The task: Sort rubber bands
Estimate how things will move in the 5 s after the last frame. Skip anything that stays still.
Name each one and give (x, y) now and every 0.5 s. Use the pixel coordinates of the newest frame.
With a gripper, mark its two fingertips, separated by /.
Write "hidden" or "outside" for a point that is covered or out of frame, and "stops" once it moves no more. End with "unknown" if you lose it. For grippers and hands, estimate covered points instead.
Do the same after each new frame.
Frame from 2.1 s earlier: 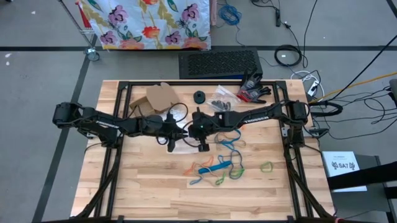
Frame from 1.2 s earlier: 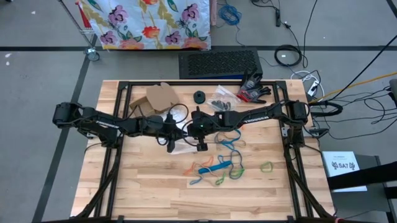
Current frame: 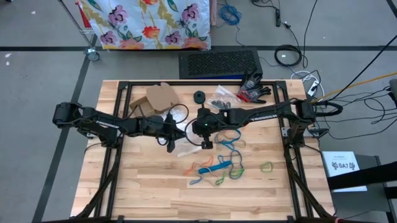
clear plastic zip bag: (188, 139) (189, 140) (189, 140) (189, 140) (189, 140) (190, 140) (192, 138) (193, 137) stops
robot's right gripper: (194, 132)/(194, 132) (192, 130)/(192, 130) (192, 135)/(192, 130) (192, 133)/(191, 128) (190, 133)/(189, 131) (190, 130)/(190, 130) (198, 127)/(198, 127) (205, 126)/(205, 126) (205, 127)/(205, 127) (205, 129)/(205, 129) (196, 137)/(196, 137)

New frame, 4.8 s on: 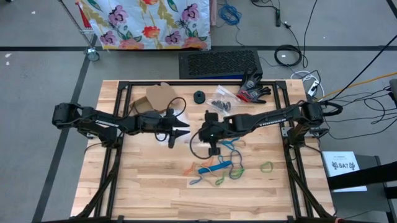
robot's left gripper: (189, 127)/(190, 132) (189, 130)/(189, 136) (189, 129)/(189, 135) (189, 130)/(189, 135) (189, 130)/(189, 136) (189, 130)/(189, 135) (189, 130)/(189, 136) (188, 131)/(188, 137) (185, 132)/(186, 137) (185, 135)/(185, 136) (181, 137)/(181, 137)
robot's right gripper: (202, 136)/(202, 136) (195, 133)/(195, 133) (195, 136)/(195, 136) (195, 136)/(195, 136) (194, 135)/(194, 135) (195, 135)/(195, 135) (194, 135)/(194, 135) (194, 135)/(194, 135) (191, 134)/(191, 134) (191, 134)/(191, 134) (213, 132)/(213, 130)

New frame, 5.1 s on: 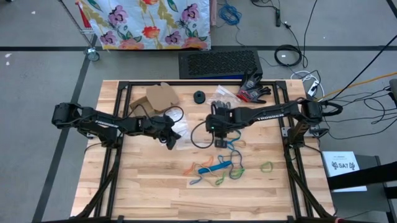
teal rubber band: (230, 136) (230, 136) (230, 136) hidden hidden (185, 125) (187, 130) (195, 138) (192, 132) hidden hidden
robot's left gripper: (181, 137)/(181, 137) (179, 135)/(179, 135) (181, 130)/(181, 130) (181, 130)/(181, 130) (181, 130)/(181, 130) (185, 131)/(185, 131) (189, 133)/(189, 133) (189, 134)/(189, 134) (190, 133)/(190, 133) (192, 131)/(192, 131) (193, 131)/(193, 131)
robot's right gripper: (216, 132)/(216, 130) (232, 134)/(232, 132) (223, 142)/(223, 137) (216, 146)/(216, 142) (195, 130)/(195, 130) (181, 121)/(181, 121) (183, 127)/(183, 127) (189, 133)/(189, 133) (191, 132)/(191, 132) (191, 139)/(191, 139) (194, 139)/(194, 139)

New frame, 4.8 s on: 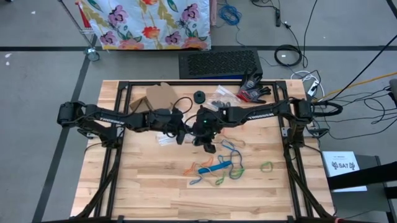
teal rubber band: hidden hidden (206, 138) (204, 135) (202, 133) (199, 131) (198, 130) (199, 129) (198, 129) (195, 138) hidden
robot's right gripper: (195, 145)/(195, 145) (198, 144)/(198, 144) (197, 140)/(197, 140) (196, 138)/(196, 138) (199, 143)/(198, 140) (206, 137)/(206, 131) (207, 136)/(207, 130) (207, 135)/(207, 135) (203, 126)/(203, 126) (196, 132)/(196, 132) (189, 133)/(189, 133)

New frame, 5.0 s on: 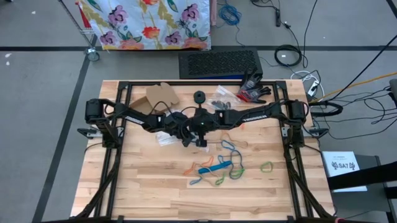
small blue rubber band: (228, 145) (228, 145) (228, 145) (228, 145) (228, 145) (228, 145) hidden hidden hidden (197, 133) hidden
robot's right gripper: (189, 133)/(189, 133) (191, 133)/(191, 133) (196, 140)/(196, 140) (199, 136)/(199, 136) (194, 134)/(194, 133) (191, 133)/(192, 126) (209, 141)/(210, 135) (225, 149)/(227, 145) (216, 144)/(216, 144) (195, 131)/(195, 131) (196, 136)/(196, 136)

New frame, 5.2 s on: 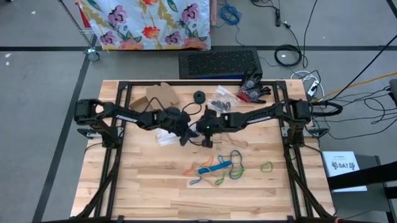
long blue rubber band: (236, 165) (236, 165) (236, 165) (236, 165) (236, 165) (236, 165) (236, 164) (233, 162) (212, 144) (203, 137) (196, 132)
green rubber band: (238, 172) (238, 172) (238, 172) (238, 172) (238, 172) (238, 172) (238, 171) (236, 170) (221, 151) stops
robot's right gripper: (199, 130)/(199, 130) (202, 150)/(202, 150) (197, 138)/(197, 137) (198, 136)/(198, 131) (209, 142)/(210, 138) (229, 154)/(230, 150) (234, 150)/(236, 147) (228, 149)/(228, 149) (209, 133)/(209, 133) (197, 119)/(197, 119) (195, 129)/(195, 129)

